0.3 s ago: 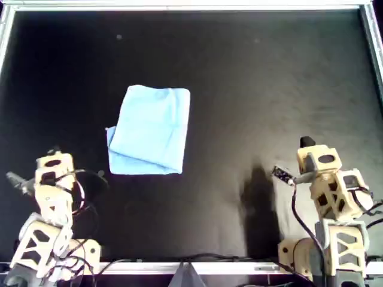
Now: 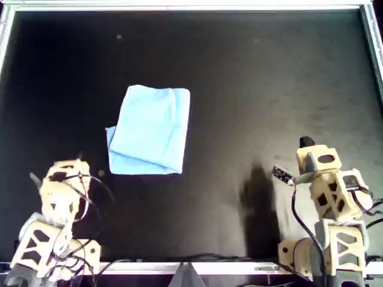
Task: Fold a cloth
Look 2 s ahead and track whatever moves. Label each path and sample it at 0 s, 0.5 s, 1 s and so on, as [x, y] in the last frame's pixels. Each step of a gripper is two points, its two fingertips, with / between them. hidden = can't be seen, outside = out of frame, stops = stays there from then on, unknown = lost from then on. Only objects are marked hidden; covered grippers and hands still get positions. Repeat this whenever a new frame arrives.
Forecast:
left gripper: [81, 159]/[78, 159] [68, 180]/[65, 180] [63, 190]/[60, 190] stops
right gripper: [306, 138]/[303, 138] [301, 149]/[298, 150] [297, 162]/[294, 163] [295, 168]/[292, 168] [295, 168]/[291, 169]

